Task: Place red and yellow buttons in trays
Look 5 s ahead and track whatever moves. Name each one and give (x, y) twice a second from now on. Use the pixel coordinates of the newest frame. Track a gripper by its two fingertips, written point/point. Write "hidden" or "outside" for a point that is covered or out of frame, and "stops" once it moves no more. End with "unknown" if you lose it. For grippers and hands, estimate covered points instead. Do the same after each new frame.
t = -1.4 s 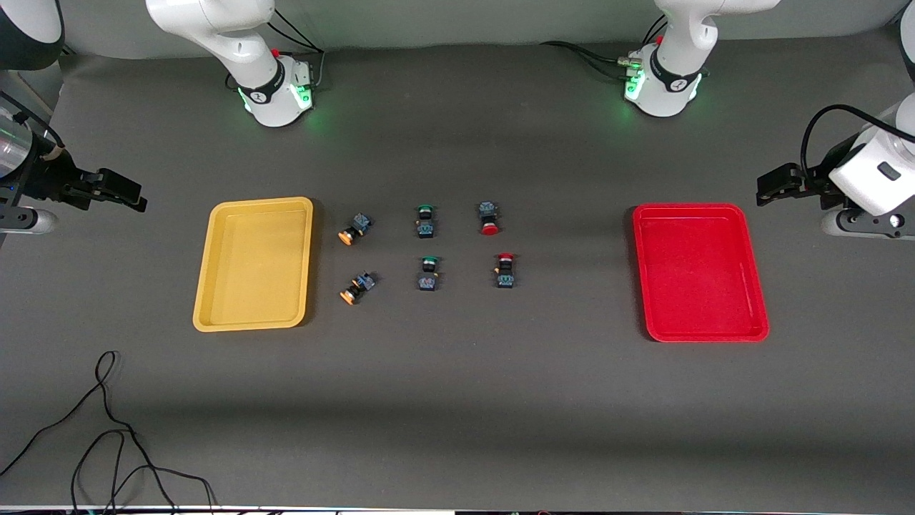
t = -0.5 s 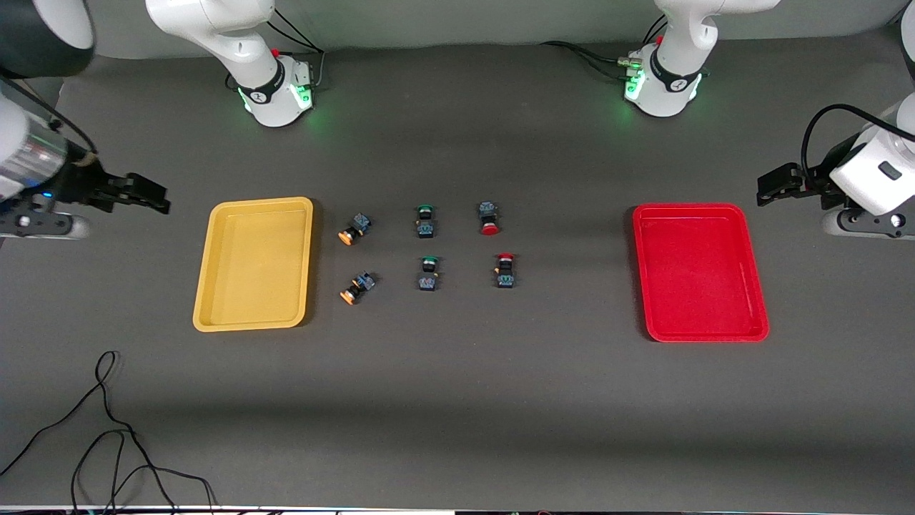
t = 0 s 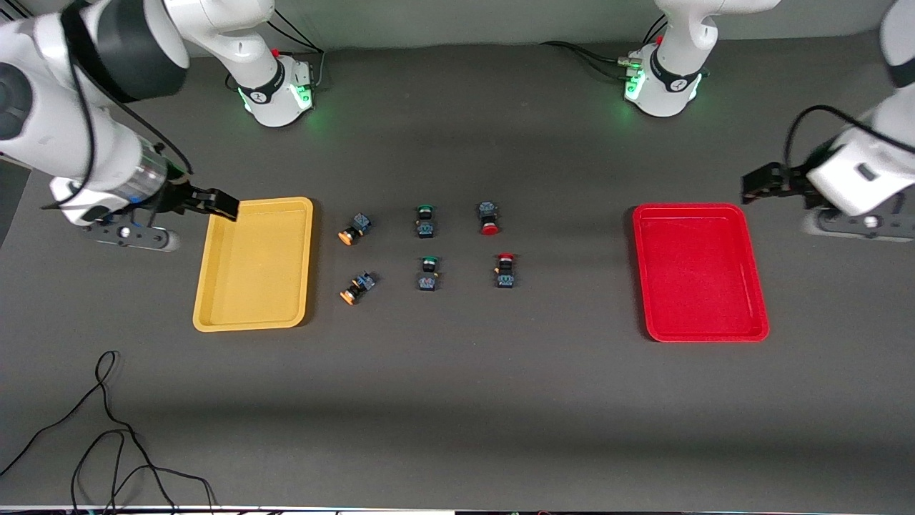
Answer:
yellow push button: (355, 229) (355, 229) (355, 229) (355, 229) (352, 228) (348, 228) (318, 228) (268, 225) (253, 232) (256, 234) hidden
red push button: (488, 217) (488, 217) (488, 217) (488, 217) hidden hidden hidden hidden hidden (703, 237) (696, 247)
robot's left gripper: (743, 199)/(801, 203) (580, 181)/(633, 183) (478, 158)/(527, 159) (460, 185)/(501, 186) (472, 213)/(508, 213) (476, 228)/(512, 227) (480, 228)/(501, 227) (481, 224)/(496, 222) (555, 224)/(573, 222) (692, 242)/(710, 242) (677, 277)/(692, 278)
robot's right gripper: (187, 210)/(235, 217) (247, 202)/(287, 215) (299, 200)/(331, 216) (327, 211)/(356, 227) (335, 217)/(362, 232) (345, 224)/(357, 230) (323, 222)/(335, 229) (247, 222)/(259, 230) (251, 231)/(263, 238) (242, 229)/(266, 243) (220, 244)/(250, 261)

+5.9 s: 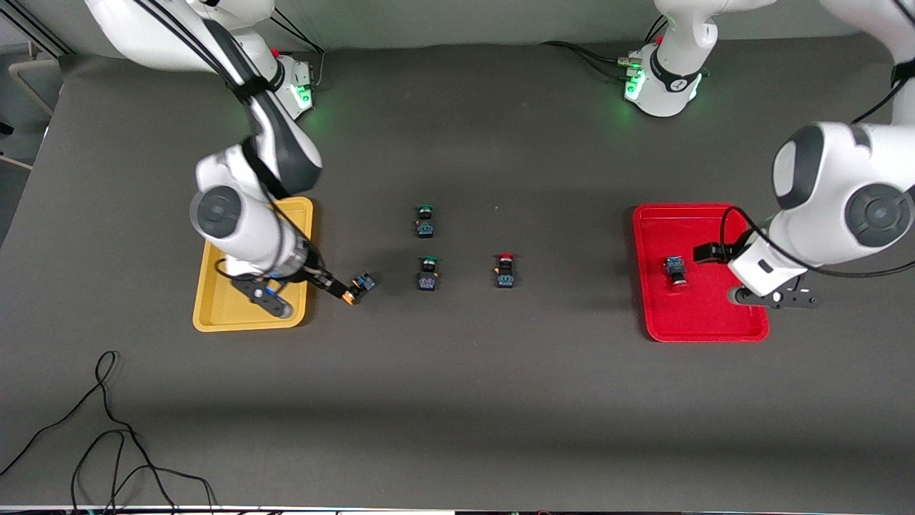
yellow push button: (357, 288) (357, 288) (356, 290) (334, 290) (250, 276) (240, 276) (254, 281) stops
red push button: (505, 270) (505, 270) (505, 270) hidden hidden hidden (686, 267) (692, 271) (702, 278) (713, 285) (716, 288)
robot's left gripper: (700, 259)/(747, 261) (561, 247)/(607, 246) (480, 248)/(520, 249) (486, 264)/(523, 265) (497, 272)/(514, 271) (501, 277)/(517, 275) (605, 271)/(623, 267) (736, 273)/(754, 273) (708, 285)/(729, 286) (763, 264)/(811, 267) (806, 212)/(864, 215)
robot's right gripper: (310, 270)/(341, 292) (335, 275)/(363, 295) (353, 279)/(368, 290) (344, 283)/(353, 290) (239, 270)/(251, 278) (240, 270)/(251, 276) (251, 277)/(261, 283) (244, 275)/(265, 288) (218, 282)/(249, 300) (177, 274)/(214, 290) (123, 237)/(170, 246)

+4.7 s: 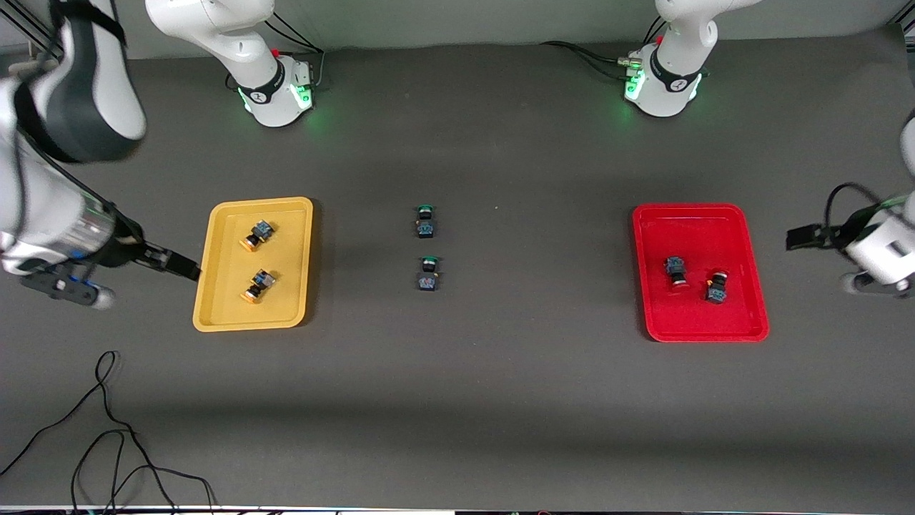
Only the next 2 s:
robot's left gripper: (790, 245)/(844, 248) (800, 199)/(859, 204) (755, 193)/(815, 198) stops
robot's right gripper: (155, 262)/(196, 275) (109, 231)/(160, 237) (95, 225)/(148, 229) stops

